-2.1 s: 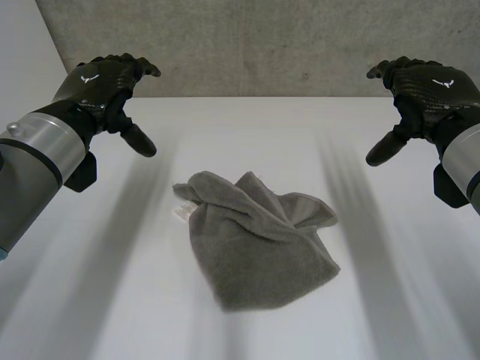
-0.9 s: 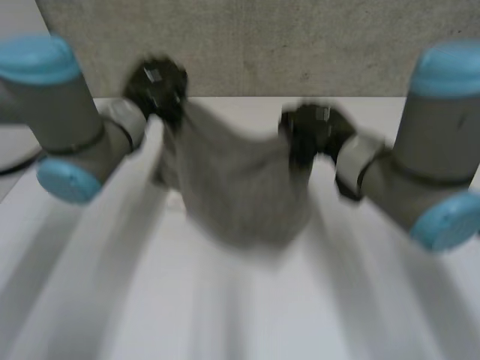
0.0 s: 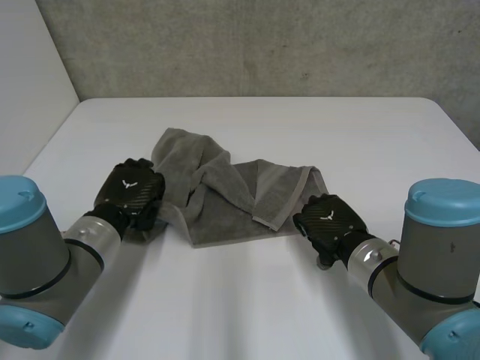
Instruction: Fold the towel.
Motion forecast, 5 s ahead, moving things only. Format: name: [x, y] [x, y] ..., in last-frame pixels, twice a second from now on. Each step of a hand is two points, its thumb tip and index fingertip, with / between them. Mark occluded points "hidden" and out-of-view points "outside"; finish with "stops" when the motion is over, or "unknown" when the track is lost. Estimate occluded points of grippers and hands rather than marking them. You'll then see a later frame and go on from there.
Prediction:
gray towel: [223, 195] [221, 194] [222, 190] [230, 189] [223, 191] [220, 187] [218, 195] [221, 211] [221, 214] [219, 214] [214, 213]
left robot hand: [153, 219]/[161, 201] [138, 212]/[146, 195] [130, 204]/[139, 188] [123, 207]/[133, 189] [127, 191]/[134, 173] [133, 164]/[137, 146] [107, 172]/[115, 159] [119, 206]/[128, 188] [141, 256]/[156, 209] [139, 274]/[158, 232] [133, 254]/[142, 237]
right robot hand: [323, 266]/[300, 229] [303, 234]/[280, 190] [286, 199]/[273, 180] [320, 147]/[310, 117] [304, 201]/[289, 148] [260, 249]/[243, 195] [307, 196]/[295, 178] [332, 234]/[317, 219] [339, 225]/[326, 211] [337, 225]/[324, 210] [336, 230]/[323, 215]

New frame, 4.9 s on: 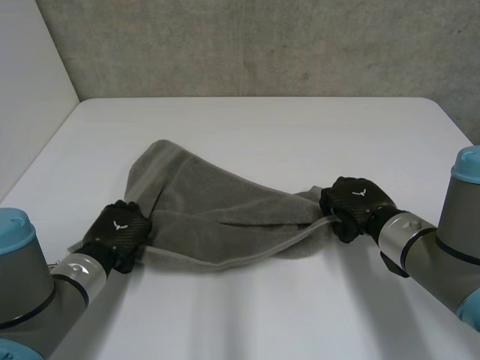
gray towel: [215, 213] [212, 211] [215, 210] [217, 213] [223, 209] [224, 168] [204, 78] [253, 182] [253, 183] [259, 199] [265, 214]
left robot hand: [135, 259]/[145, 242] [124, 234]/[133, 218] [113, 225]/[121, 209] [116, 241]/[125, 224] [120, 232]/[128, 218] [115, 141]/[122, 127] [88, 60]/[96, 48] [136, 203]/[146, 186] [127, 204]/[136, 187] [116, 195]/[125, 181] [105, 187]/[114, 175]
right robot hand: [336, 227]/[324, 212] [335, 242]/[320, 227] [349, 242]/[335, 226] [356, 236]/[343, 220] [360, 222]/[345, 208] [358, 147]/[345, 132] [369, 98]/[356, 80] [366, 215]/[354, 201] [383, 211]/[371, 197] [395, 213]/[380, 197] [407, 216]/[388, 198]

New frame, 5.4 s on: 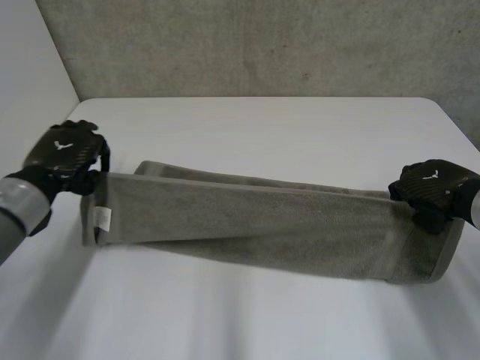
gray towel: [270, 227] [262, 218] [259, 216] [259, 218] [259, 218] [259, 218] [292, 222] [293, 224] [259, 227] stops
left robot hand: [96, 180]/[105, 170] [123, 169]/[129, 158] [137, 170]/[146, 139] [137, 170]/[150, 123] [132, 173]/[148, 121] [123, 207]/[139, 153] [116, 221]/[132, 167] [112, 219]/[127, 163] [116, 216]/[133, 157] [182, 208]/[205, 142] [188, 263]/[204, 209]
right robot hand: [416, 218]/[395, 199] [392, 204]/[373, 185] [388, 209]/[364, 178] [398, 218]/[369, 165] [406, 226]/[376, 161] [401, 254]/[378, 218] [447, 252]/[431, 230] [361, 198]/[344, 178] [187, 256]/[169, 237] [310, 237]/[271, 177] [340, 270]/[319, 240]

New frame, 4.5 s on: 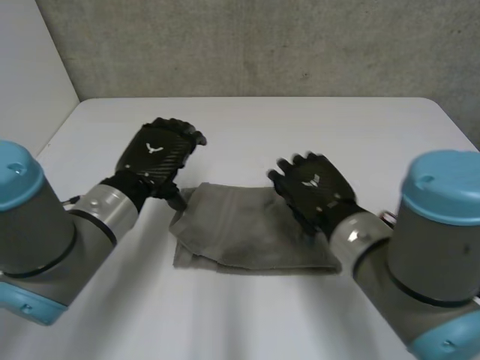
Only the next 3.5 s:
gray towel: [259, 227] [259, 227] [272, 231] [265, 239] [250, 245] [242, 248] stops
left robot hand: [182, 208]/[205, 142] [188, 263]/[204, 209] [166, 258]/[183, 196] [147, 235]/[162, 168] [176, 214]/[187, 144] [196, 214]/[205, 141] [192, 235]/[202, 166] [187, 257]/[199, 191]
right robot hand: [310, 237]/[271, 177] [340, 270]/[319, 240] [362, 250]/[344, 227] [322, 214]/[304, 197] [287, 225]/[253, 185] [276, 240]/[235, 182] [283, 246]/[248, 185] [289, 251]/[261, 187]

